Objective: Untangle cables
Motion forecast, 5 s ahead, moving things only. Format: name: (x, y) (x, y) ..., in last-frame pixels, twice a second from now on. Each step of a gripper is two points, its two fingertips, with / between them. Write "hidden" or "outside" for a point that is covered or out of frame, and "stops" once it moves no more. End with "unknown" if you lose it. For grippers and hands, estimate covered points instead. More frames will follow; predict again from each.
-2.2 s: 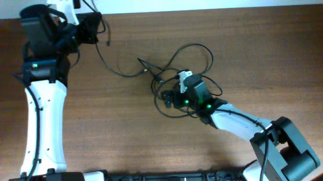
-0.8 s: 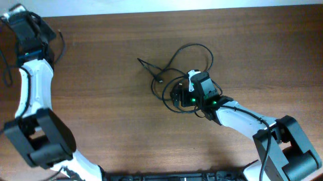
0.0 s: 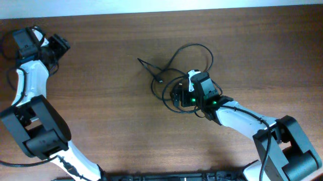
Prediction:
robot's left gripper: (61, 51)/(70, 41) (111, 44)/(127, 37) (126, 41)/(149, 43) (129, 41)/(154, 46) (144, 48)/(169, 55) (152, 53)/(177, 61) (166, 66)/(187, 70) (170, 78)/(189, 76) (196, 78)/(210, 71) (206, 84)/(206, 84) (200, 47)/(200, 47)
robot's right gripper: (171, 93)/(191, 91) (171, 93)/(191, 91) (170, 94)/(190, 91) (165, 96)/(181, 92) (200, 76)/(211, 72) (214, 78)/(223, 80) (214, 80)/(223, 85) (214, 81)/(224, 87) (216, 84)/(229, 91) (216, 89)/(230, 96) (217, 92)/(232, 100)

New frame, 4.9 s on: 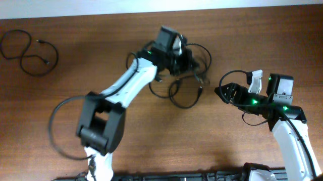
black cable: (165, 76) (160, 64) (157, 63) (159, 63) (160, 63) (161, 63) (161, 63) (160, 63) (158, 64) (160, 65) (157, 67)
black cable: (187, 76) (184, 69) (183, 70) (182, 70) (181, 69) (181, 68) (180, 68) (179, 68) (179, 67) (182, 66) (177, 68)
robot's left gripper: (200, 64)/(200, 64) (182, 10)/(182, 10) (151, 4)/(151, 4) outside outside (189, 3)/(189, 3) (191, 15)/(191, 15) (174, 14)/(174, 14) (167, 20)/(167, 20) (188, 41)/(188, 41) (182, 32)/(182, 32)
robot's right gripper: (216, 90)/(230, 98) (220, 94)/(237, 103) (221, 96)/(238, 104) (213, 96)/(231, 101) (197, 88)/(215, 88) (175, 61)/(191, 50) (184, 48)/(185, 47) (176, 55)/(192, 44) (193, 70)/(199, 53) (182, 73)/(189, 51) (176, 84)/(180, 62)

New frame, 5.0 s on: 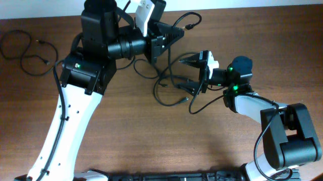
black cable: (157, 67) (158, 68) (160, 70) (168, 79) (178, 90) (179, 90) (181, 90) (178, 90) (167, 85) (148, 73) (112, 52)
black cable: (177, 68) (174, 71) (176, 73) (185, 80) (189, 89) (189, 90) (189, 90) (187, 90) (177, 88) (170, 89) (170, 83)
robot's left gripper: (182, 32)/(182, 32) (175, 29)/(175, 29) (175, 30)/(176, 30) (144, 42)/(161, 45) (146, 80)/(168, 73) (164, 105)/(177, 88) (168, 101)/(172, 91) (171, 92)/(171, 92) (143, 77)/(143, 77) (110, 38)/(110, 38) (48, 5)/(48, 5)
robot's right gripper: (176, 84)/(180, 62) (179, 92)/(178, 70) (180, 80)/(180, 79) (196, 71)/(196, 71) (196, 71)/(196, 71) (195, 72)/(195, 72) (195, 73)/(195, 72) (195, 73)/(195, 73) (195, 74)/(195, 74) (194, 85)/(194, 85) (196, 96)/(196, 96)

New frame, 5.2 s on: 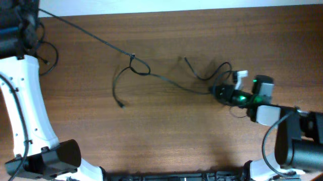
black cable: (96, 43) (80, 48) (79, 56) (78, 54) (82, 48) (90, 51) (94, 51) (96, 47) (98, 43) (99, 43) (91, 41)
black cable: (171, 79) (214, 78) (211, 86) (185, 98) stops
robot's left gripper: (24, 6)/(24, 6) outside (29, 1)/(29, 1) outside (53, 17)/(53, 17) (86, 35)/(93, 34) (73, 38)/(95, 29) (85, 73)/(92, 64) (96, 65)/(96, 65) (97, 53)/(97, 53) (57, 46)/(57, 46)
robot's right gripper: (211, 88)/(211, 88) (253, 82)/(253, 82) (219, 92)/(219, 92) (192, 107)/(193, 107) (195, 109)/(195, 109) stops

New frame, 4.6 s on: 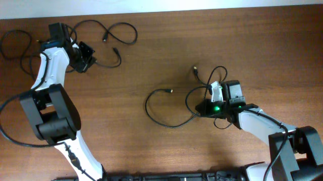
black cable: (99, 43) (88, 40) (88, 40) (88, 39) (90, 45) (88, 53) (87, 55) stops
black cable: (185, 100) (185, 100) (185, 100) (185, 100) (185, 100) (185, 100) (183, 93) (182, 86) (182, 86) (179, 84) (164, 69)
robot's left gripper: (97, 60)/(97, 60) (49, 45)/(49, 45) (17, 46)/(17, 46) (67, 21)/(67, 21) (89, 45)/(89, 45) (80, 64)/(92, 45) (88, 53)/(110, 42) (137, 55)/(159, 50) (175, 72)/(198, 79) (200, 87)/(203, 89) (211, 61)/(211, 61)
robot's right gripper: (196, 108)/(196, 108) (196, 108)/(196, 108) (196, 108)/(196, 108) (196, 108)/(197, 108) (196, 108)/(197, 108) (197, 108)/(197, 108) (193, 91)/(193, 91) (201, 88)/(215, 93) (233, 98)/(249, 111) (235, 101)/(252, 116) (235, 101)/(253, 117)

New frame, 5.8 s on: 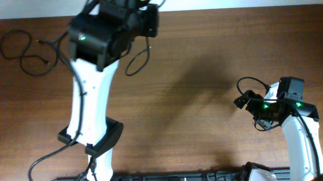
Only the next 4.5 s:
black cable: (140, 45) (106, 58) (73, 71) (53, 90) (54, 116) (57, 107) (53, 99) stops
robot's left gripper: (148, 14)/(148, 14) (96, 15)/(96, 15) (66, 32)/(66, 32) (24, 64)/(24, 64) (45, 115)/(45, 115) (50, 93)/(50, 93) (59, 103)/(56, 81) (68, 70)/(77, 44) (81, 52)/(108, 36) (44, 79)/(75, 58)

